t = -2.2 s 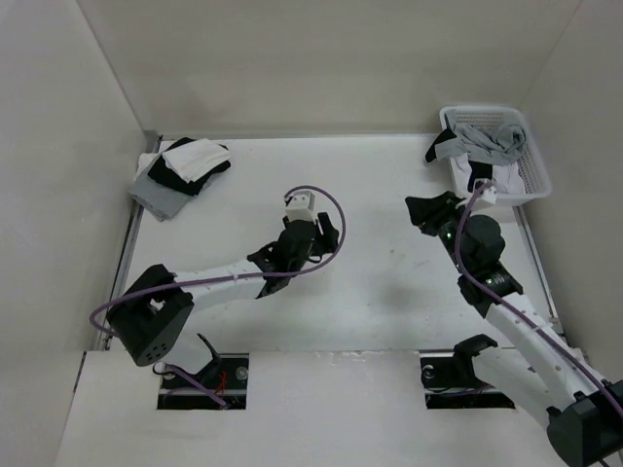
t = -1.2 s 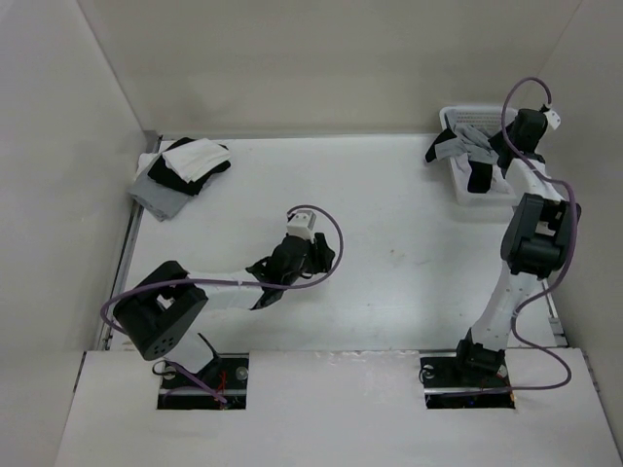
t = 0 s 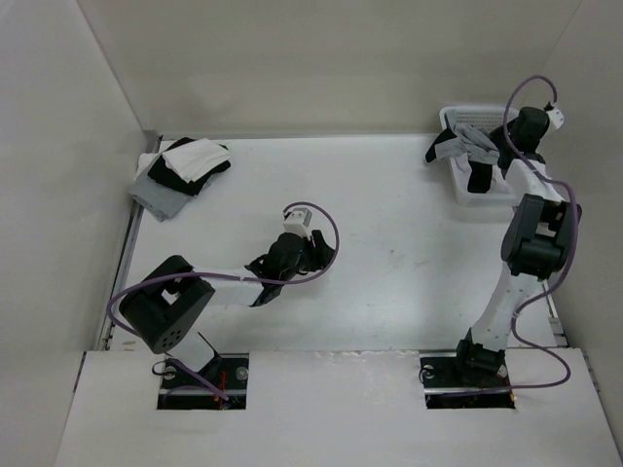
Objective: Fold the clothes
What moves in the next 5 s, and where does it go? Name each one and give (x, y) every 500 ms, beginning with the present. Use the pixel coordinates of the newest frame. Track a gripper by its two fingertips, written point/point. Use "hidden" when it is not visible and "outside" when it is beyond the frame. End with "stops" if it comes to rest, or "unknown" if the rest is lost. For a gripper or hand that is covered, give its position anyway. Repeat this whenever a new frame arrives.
grey tank top: (484, 143) (484, 143) (484, 143) (484, 143) (483, 142) (481, 138) (467, 132) (419, 172) (344, 256) (331, 230) (331, 230)
robot's left gripper: (320, 250)/(334, 251) (321, 250)/(335, 251) (319, 252)/(333, 252) (316, 249)/(330, 248) (312, 248)/(326, 246) (311, 248)/(324, 246) (312, 248)/(326, 247) (296, 232)/(308, 228) (251, 227)/(262, 220) (266, 256)/(278, 253) (279, 259)/(291, 260)
robot's right gripper: (499, 130)/(499, 130) (514, 87)/(514, 88) (505, 147)/(510, 155) (507, 147)/(510, 154) (496, 153)/(499, 158) (489, 158)/(489, 158) (527, 78)/(527, 78) (472, 73)/(472, 73) (363, 148)/(363, 148) (373, 175)/(374, 177) (356, 266)/(358, 266)

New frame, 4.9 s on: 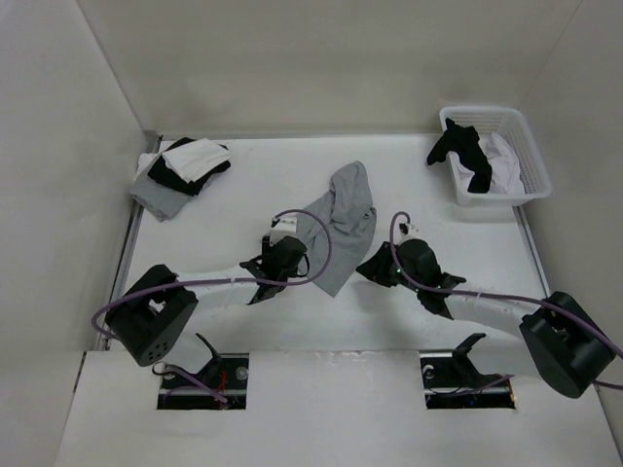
grey tank top: (331, 230) (331, 230) (326, 234) (324, 234) (317, 228) (318, 224) (325, 229) (315, 108) (308, 122) (314, 218) (317, 242)
robot's left gripper: (276, 258)/(288, 260) (279, 257)/(282, 257) (272, 237)/(275, 237) (274, 240)/(277, 239) (251, 221)/(254, 220) (162, 134)/(164, 133) (219, 131)/(221, 128) (208, 66)/(210, 63) (205, 124)/(207, 121) (226, 263)/(228, 261) (241, 245)/(243, 243)
robot's right gripper: (357, 269)/(360, 270) (356, 272)/(362, 274) (336, 291)/(343, 293) (336, 290)/(337, 291) (355, 259)/(355, 259) (484, 153)/(484, 153) (420, 123)/(420, 123) (397, 44)/(397, 44) (398, 130)/(398, 130) (367, 309)/(367, 309) (378, 274)/(378, 274)

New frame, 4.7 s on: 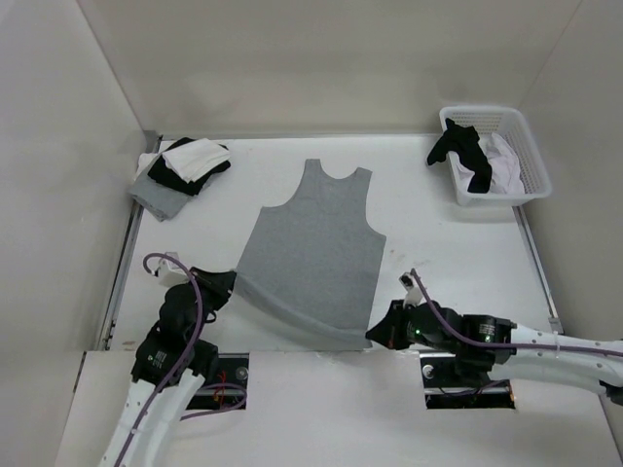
grey tank top: (316, 258) (318, 231) (321, 218) (323, 207) (323, 207) (323, 207) (310, 222) (297, 242) (309, 241) (316, 247) (317, 259)
robot's left gripper: (231, 274)/(233, 272) (254, 195)/(256, 192) (252, 186)/(261, 177) (244, 251)/(253, 241) (250, 237)/(253, 234) (250, 236)/(252, 234) (235, 214)/(236, 212) (198, 214)/(199, 213) (241, 207)/(243, 205) (237, 216)/(239, 214) (236, 249)/(238, 248)
robot's right gripper: (366, 333)/(366, 333) (385, 210)/(385, 210) (383, 197)/(387, 200) (368, 257)/(372, 258) (375, 260)/(381, 264) (380, 257)/(384, 260) (378, 244)/(378, 244) (403, 245)/(403, 245) (385, 204)/(385, 204) (394, 219)/(394, 219) (395, 262)/(395, 262)

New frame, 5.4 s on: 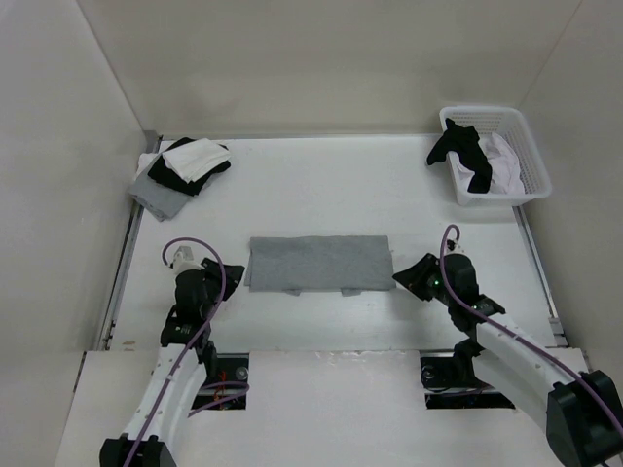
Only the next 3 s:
grey tank top: (319, 263) (319, 263) (353, 257) (370, 255) (357, 260) stops
robot's left gripper: (236, 272)/(241, 266) (237, 269)/(242, 263) (268, 258)/(275, 254) (282, 252)/(288, 248) (271, 250)/(278, 246) (287, 260)/(296, 257) (285, 256)/(297, 253)
robot's right gripper: (393, 275)/(397, 278) (381, 266)/(385, 270) (410, 240)/(410, 240) (370, 240)/(370, 240) (319, 258)/(328, 257) (403, 241)/(403, 241) (426, 259)/(432, 264)

